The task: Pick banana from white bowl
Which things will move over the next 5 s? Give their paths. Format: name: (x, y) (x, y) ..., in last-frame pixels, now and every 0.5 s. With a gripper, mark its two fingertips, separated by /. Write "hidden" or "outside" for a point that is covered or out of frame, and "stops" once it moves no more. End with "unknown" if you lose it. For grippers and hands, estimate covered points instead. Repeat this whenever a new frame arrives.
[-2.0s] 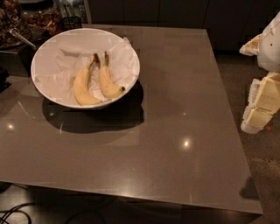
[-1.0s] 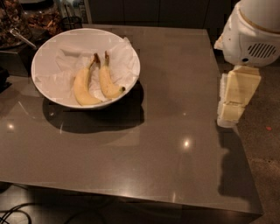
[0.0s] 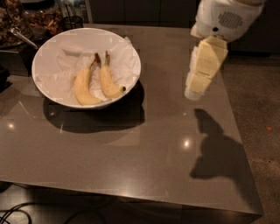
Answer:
robot gripper: (192, 97)/(193, 33) (169, 87)/(176, 31) (147, 77)/(160, 28) (130, 70)/(147, 27) (123, 70)/(143, 28) (115, 74)/(138, 33) (108, 77)/(133, 37) (99, 79)/(125, 44) (92, 78)/(120, 50) (88, 78)/(115, 58) (91, 79)/(116, 64)

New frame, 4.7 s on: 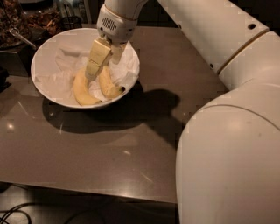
robot gripper: (90, 79)/(115, 62) (91, 79)/(117, 65) (94, 80)/(123, 66) (93, 81)/(121, 67) (93, 82)/(120, 69) (93, 84)/(117, 72) (93, 86)/(114, 76) (94, 87)/(112, 79) (96, 88)/(113, 81) (99, 88)/(113, 83) (100, 88)/(113, 84)

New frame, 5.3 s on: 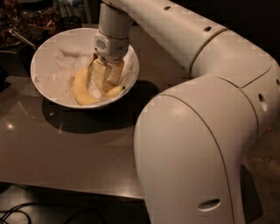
yellow banana: (108, 81) (106, 81) (104, 81) (100, 79) (98, 79) (97, 79) (97, 80) (98, 81) (97, 82) stops
robot gripper: (99, 88)/(112, 84) (98, 89)/(111, 84) (96, 89)/(110, 84) (96, 89)/(108, 83) (94, 89)/(107, 84) (92, 89)/(105, 84) (91, 89)/(105, 84) (93, 90)/(104, 85) (95, 91)/(104, 87) stops

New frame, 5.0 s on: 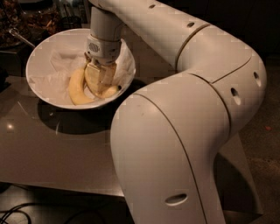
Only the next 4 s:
yellow banana: (96, 83) (95, 83) (94, 83) (93, 83) (93, 83) (96, 80) (103, 74) (106, 68) (106, 67)
robot gripper: (95, 93)/(104, 89) (94, 93)/(103, 89) (93, 94)/(102, 89) (93, 94)/(102, 89) (92, 94)/(101, 88) (96, 89)/(104, 84) (100, 82)/(109, 77) (104, 76)/(113, 71) (103, 76)/(112, 70)

